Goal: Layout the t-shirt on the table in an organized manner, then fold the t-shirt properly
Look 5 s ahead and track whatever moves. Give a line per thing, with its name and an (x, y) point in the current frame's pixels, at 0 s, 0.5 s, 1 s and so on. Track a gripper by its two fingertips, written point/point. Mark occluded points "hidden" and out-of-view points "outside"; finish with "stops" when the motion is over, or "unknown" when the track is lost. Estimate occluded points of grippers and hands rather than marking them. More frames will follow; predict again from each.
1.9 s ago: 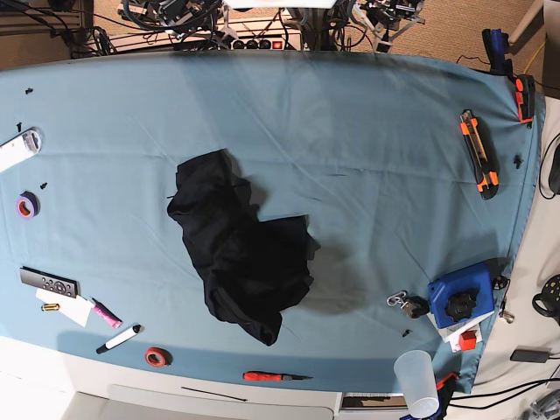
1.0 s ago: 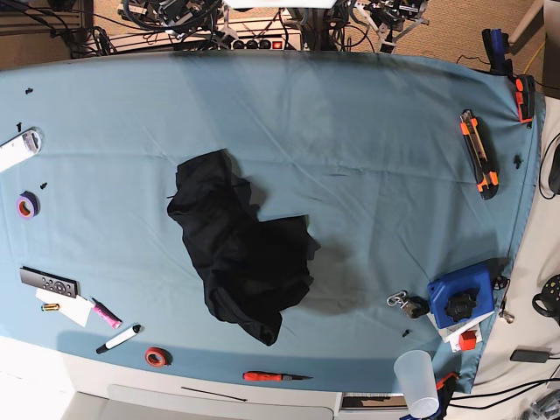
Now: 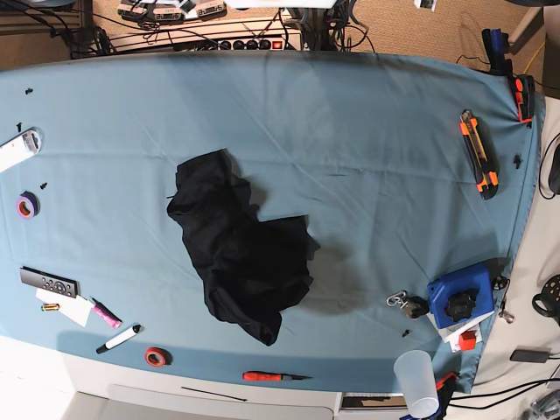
black t-shirt: (242, 249) (242, 249) (242, 249) (242, 249) (242, 249) (242, 249) (242, 249) (242, 249) (240, 251) (224, 252) (201, 252)
robot's left gripper: outside (396, 22)/(395, 22) (394, 92)/(393, 91) (402, 147)/(381, 138) (400, 167)/(368, 152) (399, 168)/(368, 152) (400, 169)/(368, 153) (400, 169)/(368, 153) (400, 172)/(368, 157) (397, 173)/(366, 157) (383, 204)/(352, 186)
robot's right gripper: outside (173, 25)/(173, 26) (160, 78)/(159, 78) (159, 97)/(139, 110) (143, 187)/(121, 193) (205, 189)/(185, 195) (214, 202)/(193, 206) (215, 203)/(195, 206) (211, 225)/(209, 225) (101, 246)/(99, 246) (76, 208)/(75, 207)

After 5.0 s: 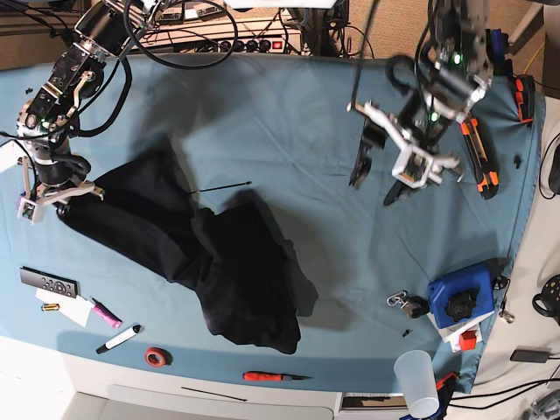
black t-shirt: (201, 252) (201, 252) (201, 252) (202, 251) (204, 251) (197, 254) (184, 259) (182, 259) (186, 257) stops
robot's left gripper: (383, 204)/(352, 186) (253, 230)/(230, 202) (219, 262)/(193, 244) (245, 267)/(217, 255) (231, 260)/(216, 252) (268, 282)/(266, 281) (373, 314)/(371, 314) (418, 309)/(417, 309) (312, 285)/(289, 269) (292, 277)/(276, 257) (286, 256)/(284, 254)
robot's right gripper: (76, 208)/(75, 207) (81, 199)/(80, 198) (83, 188)/(82, 187) (82, 187)/(81, 186) (84, 186)/(83, 186) (77, 195)/(76, 195) (42, 255)/(40, 254) (48, 283)/(47, 283) (52, 265)/(51, 265) (58, 252)/(56, 252) (57, 252)/(56, 252)

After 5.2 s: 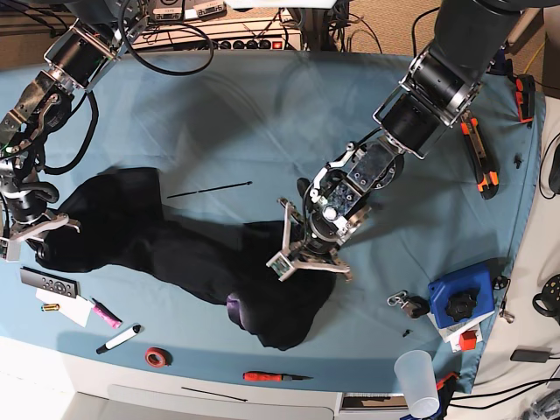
black t-shirt: (188, 257) (188, 252) (245, 236) (258, 228) (255, 241) (254, 265) (270, 258) stops
robot's left gripper: (297, 264)/(295, 262) (325, 289)/(322, 288) (406, 254)/(404, 253) (456, 206)/(454, 206) (435, 263)/(433, 262) (388, 346)/(386, 345) (402, 383)/(376, 376) (374, 324)/(352, 310) (405, 247)/(383, 232) (409, 236)/(388, 221) (409, 235)/(388, 221)
robot's right gripper: (57, 252)/(56, 252) (73, 265)/(72, 265) (100, 272)/(99, 272) (92, 275)/(91, 275) (79, 296)/(78, 296) (98, 339)/(96, 339) (112, 342)/(96, 338) (106, 301)/(87, 300) (108, 199)/(94, 196) (142, 183)/(128, 177) (166, 194)/(150, 188)

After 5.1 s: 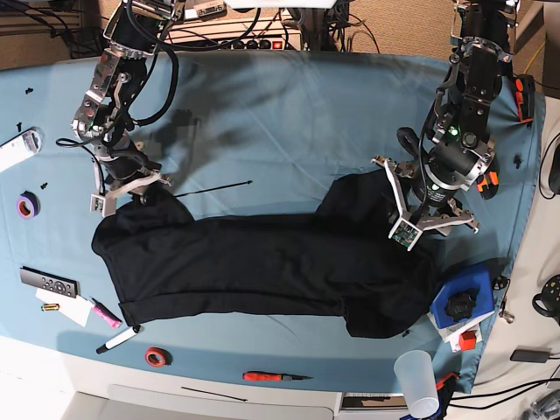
black t-shirt: (270, 258) (270, 258) (270, 258) (270, 260) (272, 265) (268, 260) (261, 248) (270, 262) (288, 350) (290, 364) (279, 330)
robot's left gripper: (409, 236)/(388, 221) (373, 202)/(358, 180) (390, 195)/(372, 171) (377, 195)/(366, 184) (391, 206)/(389, 205) (409, 206)/(406, 205) (421, 210)/(419, 209) (405, 322)/(403, 321) outside outside (446, 341)/(444, 340)
robot's right gripper: (164, 192)/(154, 188) (153, 187)/(151, 186) (148, 186)/(146, 186) (149, 186)/(148, 185) (118, 221)/(117, 221) (61, 243)/(59, 243) (38, 232)/(36, 232) (59, 323)/(57, 323) outside outside (105, 334)/(104, 334)

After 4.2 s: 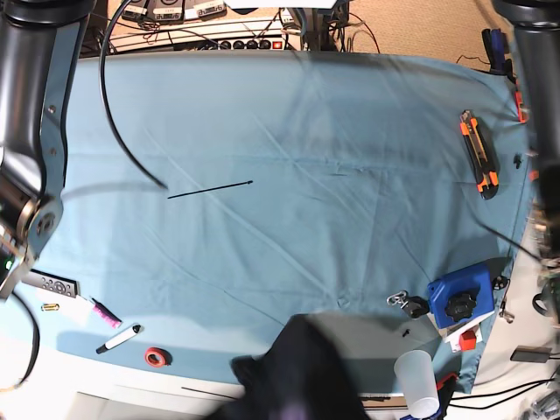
black t-shirt: (296, 385) (286, 350) (275, 316) (275, 281) (280, 245) (273, 216) (273, 210) (273, 215) (270, 228) (268, 239) (267, 244)
orange-handled screwdriver: hidden hidden hidden hidden (274, 371) (277, 354) stops
metal clasp with dark fob: (408, 304) hidden hidden hidden hidden (420, 297) (423, 286) stops
robot's left gripper: outside (464, 415)/(462, 414) (436, 295)/(434, 294) (429, 204)/(427, 203) (452, 150)/(450, 149) (459, 106)/(457, 105) (457, 86)/(455, 85) (461, 123)/(458, 122) (434, 163)/(432, 161) (413, 213)/(411, 211) (417, 234)/(415, 233)
robot's right gripper: outside (83, 402)/(82, 402) (98, 298)/(96, 298) (112, 190)/(110, 190) (119, 139)/(118, 139) (91, 110)/(90, 110) (92, 106)/(91, 106) (92, 105)/(91, 105) (80, 124)/(78, 124) (104, 167)/(103, 167) (108, 204)/(107, 204)

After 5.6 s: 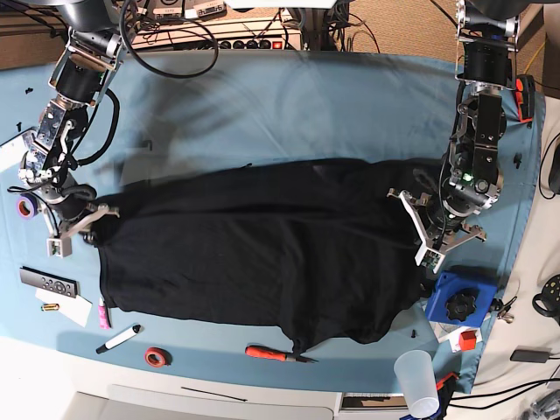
black t-shirt: (270, 249) (270, 251) (270, 251) (270, 251) (271, 251) (271, 251) (271, 251) (271, 251) (266, 244) (260, 224) (258, 197)
metal clasp with dark fob: (423, 286) (423, 286) (423, 286) (423, 286) (423, 286) (423, 286) (423, 286) (423, 285) (424, 280) (424, 274) (421, 272)
robot's left gripper: (414, 245)/(412, 244) (418, 259)/(398, 248) (430, 264)/(403, 254) (507, 202)/(479, 196) (515, 198)/(487, 193) (486, 196)/(458, 192) (458, 192)/(434, 192) (435, 197)/(430, 197) (425, 178)/(424, 178) (433, 150)/(432, 150) (433, 123)/(431, 123)
robot's right gripper: (103, 232)/(102, 232) (104, 230)/(97, 229) (96, 256)/(84, 254) (75, 183)/(59, 177) (100, 215)/(87, 207) (112, 222)/(100, 213) (115, 221)/(106, 215) (111, 217)/(110, 216) (84, 196)/(83, 195) (83, 154)/(82, 153) (79, 115)/(77, 115)

